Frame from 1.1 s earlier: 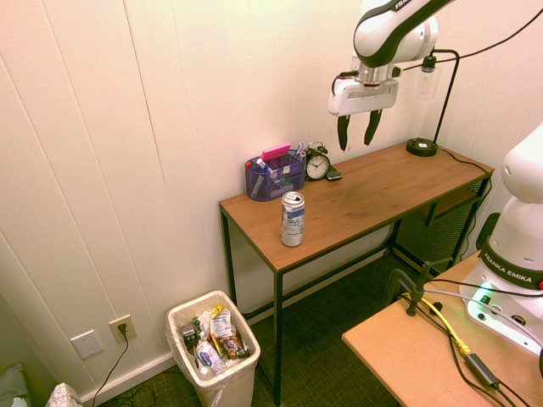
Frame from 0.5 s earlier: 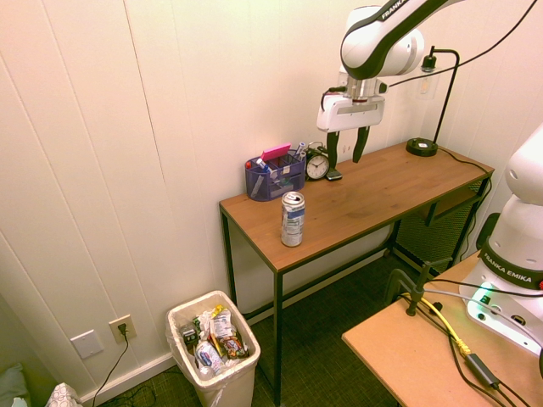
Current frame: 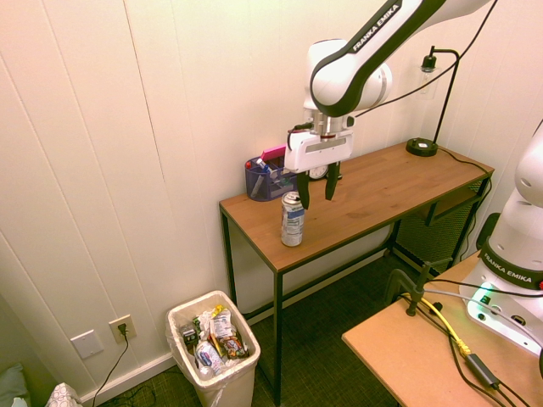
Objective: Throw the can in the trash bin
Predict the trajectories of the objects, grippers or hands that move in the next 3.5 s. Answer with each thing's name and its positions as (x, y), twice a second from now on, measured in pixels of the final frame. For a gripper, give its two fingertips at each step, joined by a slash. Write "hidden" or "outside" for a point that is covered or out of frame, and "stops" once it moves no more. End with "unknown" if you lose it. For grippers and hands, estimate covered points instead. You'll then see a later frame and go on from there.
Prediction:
silver and blue drink can: (293, 220) (292, 220) (291, 219) (287, 224) (283, 230) (232, 268) (223, 294) (233, 336)
robot gripper: (305, 209)/(328, 201) (282, 221)/(307, 210) (281, 222)/(305, 211) (278, 226)/(299, 216) (274, 231)/(291, 222) (222, 272)/(240, 261) (205, 272)/(226, 261) (201, 270)/(226, 258)

